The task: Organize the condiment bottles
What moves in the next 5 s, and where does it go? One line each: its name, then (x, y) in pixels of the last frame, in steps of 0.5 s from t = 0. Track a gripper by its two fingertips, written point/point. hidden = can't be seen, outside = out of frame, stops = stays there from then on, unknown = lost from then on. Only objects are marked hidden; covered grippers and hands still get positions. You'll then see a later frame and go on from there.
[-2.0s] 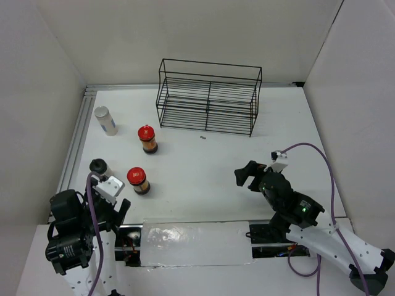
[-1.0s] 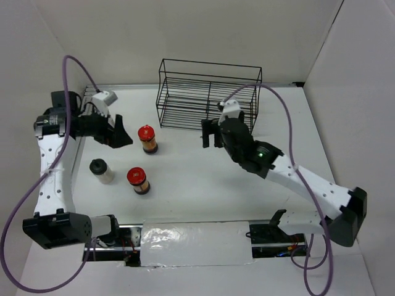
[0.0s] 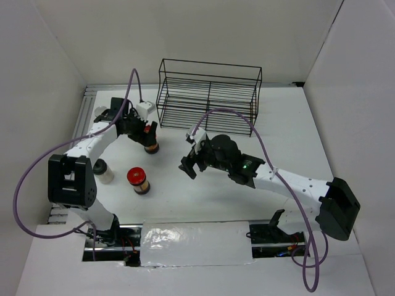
red-lidded sauce jar: (149, 139) (148, 138) (152, 128) (168, 89) (171, 88) (171, 86) stops
robot's left gripper: (141, 135)/(156, 143) (141, 136)/(153, 143) (144, 126)/(156, 134) (160, 82)/(173, 92) (164, 86)/(177, 94) (164, 83)/(177, 89) (162, 80)/(178, 88) (158, 68)/(175, 77) (123, 61)/(142, 70) (81, 112)/(103, 114) (81, 116)/(104, 117)
robot's right gripper: (179, 166)/(191, 148) (179, 166)/(192, 148) (181, 163)/(195, 146) (187, 158)/(203, 142) (190, 160)/(206, 145) (189, 163)/(205, 148) (186, 162)/(202, 148) (183, 166)/(198, 150) (168, 184)/(175, 164) (149, 196)/(152, 176) (133, 193)/(136, 174)

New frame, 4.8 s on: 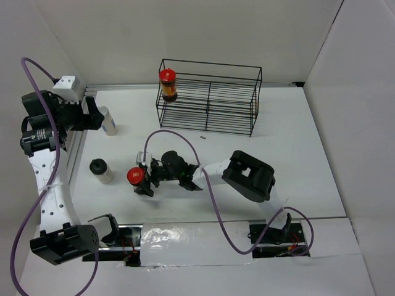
red-lidded sauce jar: (138, 181) (138, 181) (138, 142) (165, 99) (183, 87) (188, 91) (190, 89) stops
robot's left gripper: (80, 115)/(103, 116) (81, 117)/(103, 117) (80, 117)/(103, 117) (81, 117)/(102, 116) (80, 117)/(102, 117) (80, 119)/(102, 118) (81, 121)/(103, 120) (84, 127)/(105, 127) (84, 126)/(104, 128) (92, 128)/(110, 133) (97, 125)/(113, 130)
robot's right gripper: (134, 191)/(138, 171) (133, 192)/(135, 177) (129, 172)/(133, 156) (162, 88)/(176, 77) (176, 90)/(189, 82) (180, 89)/(192, 83) (178, 88)/(194, 79) (180, 87)/(197, 78) (184, 83)/(202, 72) (189, 84)/(208, 70) (191, 83)/(211, 68)

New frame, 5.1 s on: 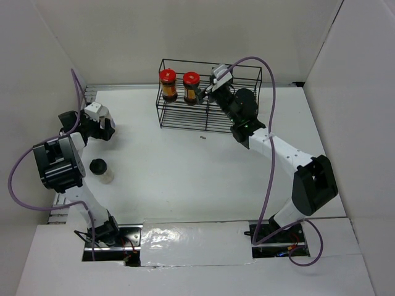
white shaker with blue label: (106, 121) (106, 120) (111, 114) (139, 118) (156, 127) (158, 131) (158, 131) (158, 130) (170, 122) (207, 91) (225, 84)
robot's left gripper: (98, 124)/(114, 130) (103, 122)/(113, 126) (109, 113)/(118, 120) (143, 111)/(145, 123) (162, 128)/(162, 140) (161, 129)/(161, 142) (162, 130)/(162, 143) (162, 130)/(162, 143) (162, 123)/(163, 142) (143, 118)/(152, 132) (119, 120)/(134, 130)
robot's right gripper: (191, 83)/(211, 69) (191, 87)/(211, 72) (184, 102)/(199, 82) (156, 131)/(162, 105) (148, 134)/(155, 110) (147, 134)/(152, 114) (151, 130)/(157, 109) (151, 129)/(155, 114) (160, 125)/(166, 111) (206, 77)/(221, 67) (219, 76)/(233, 71)

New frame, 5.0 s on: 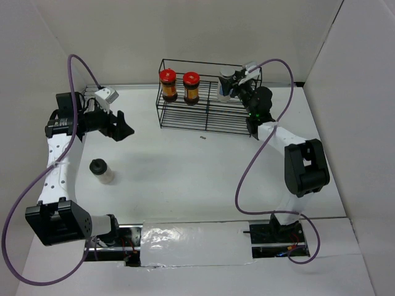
black-capped clear bottle: (102, 171) (102, 171) (102, 171) (102, 171) (102, 171) (102, 171) (106, 169) (113, 157) (125, 142) (143, 142) (150, 141)
robot's left gripper: (119, 120)/(134, 130) (103, 130)/(121, 137) (87, 146)/(107, 152) (87, 166)/(107, 171) (91, 174)/(110, 179) (92, 170)/(111, 176) (96, 166)/(112, 171) (103, 154)/(117, 162) (128, 129)/(135, 144) (149, 136)/(151, 152) (149, 136)/(151, 152)
robot's right gripper: (219, 76)/(233, 71) (217, 82)/(229, 76) (214, 84)/(232, 77) (215, 85)/(234, 77) (217, 82)/(236, 73) (218, 80)/(238, 71) (218, 81)/(238, 72) (219, 86)/(239, 74) (189, 116)/(197, 90) (153, 148)/(155, 125) (146, 144)/(148, 125)

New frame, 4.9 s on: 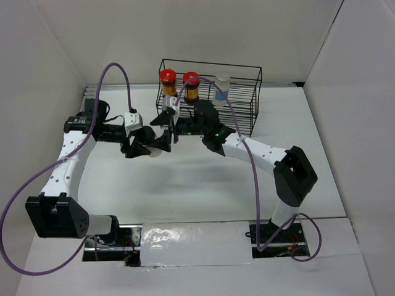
black-capped clear bottle: (150, 141) (150, 139) (151, 139) (169, 127) (221, 94) (246, 86) (245, 90) stops
robot's left gripper: (149, 137)/(151, 153) (149, 134)/(151, 150) (149, 132)/(152, 148) (144, 126)/(149, 144) (121, 127)/(135, 137) (116, 130)/(131, 137) (113, 131)/(128, 137) (113, 130)/(128, 137) (114, 130)/(128, 137) (113, 133)/(128, 138) (117, 139)/(132, 143)
robot's right gripper: (147, 145)/(149, 124) (145, 143)/(146, 127) (145, 141)/(147, 125) (159, 136)/(163, 122) (220, 82)/(238, 74) (241, 81)/(258, 78) (237, 87)/(252, 85) (235, 88)/(249, 85) (243, 76)/(266, 73) (303, 87)/(324, 99) (288, 120)/(306, 133)

